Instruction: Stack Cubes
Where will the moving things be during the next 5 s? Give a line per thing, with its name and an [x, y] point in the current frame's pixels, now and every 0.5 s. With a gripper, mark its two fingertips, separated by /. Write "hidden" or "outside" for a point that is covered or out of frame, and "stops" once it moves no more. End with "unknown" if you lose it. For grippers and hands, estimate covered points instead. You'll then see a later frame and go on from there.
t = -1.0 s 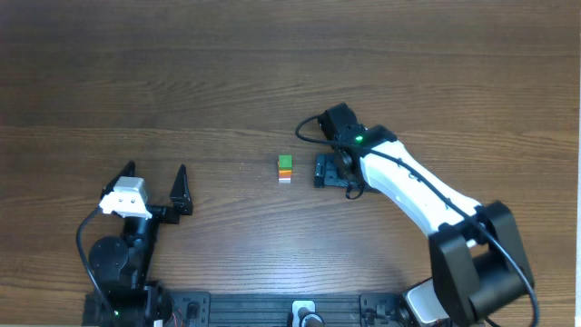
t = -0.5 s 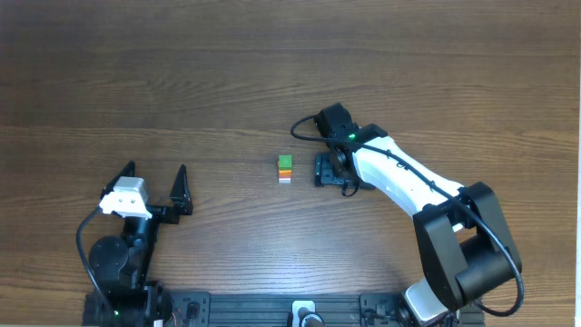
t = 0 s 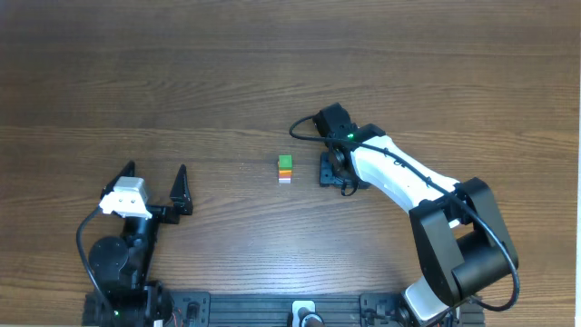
robot's right gripper: [329, 177]/[350, 178] [333, 177]/[346, 178] [335, 177]/[343, 177] [326, 165]/[333, 164] [291, 155]/[298, 155] [287, 157]/[294, 157] [283, 160]/[289, 159] [281, 161]/[287, 161] [280, 161]/[287, 161] [278, 161]/[288, 161] [261, 161]/[304, 158]

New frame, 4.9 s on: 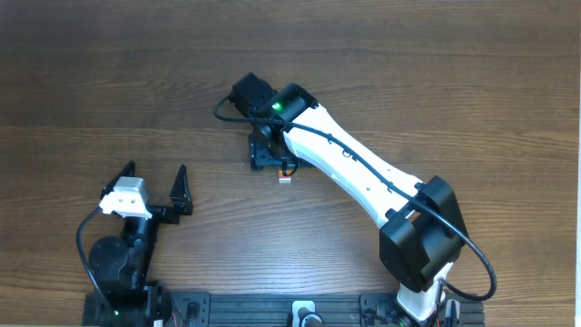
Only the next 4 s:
robot's right gripper: [264, 162]/[302, 160] [266, 127]/[312, 123] [370, 92]/[423, 97] [405, 138]/[457, 144] [410, 163]/[459, 170] [405, 166]/[453, 171] stops

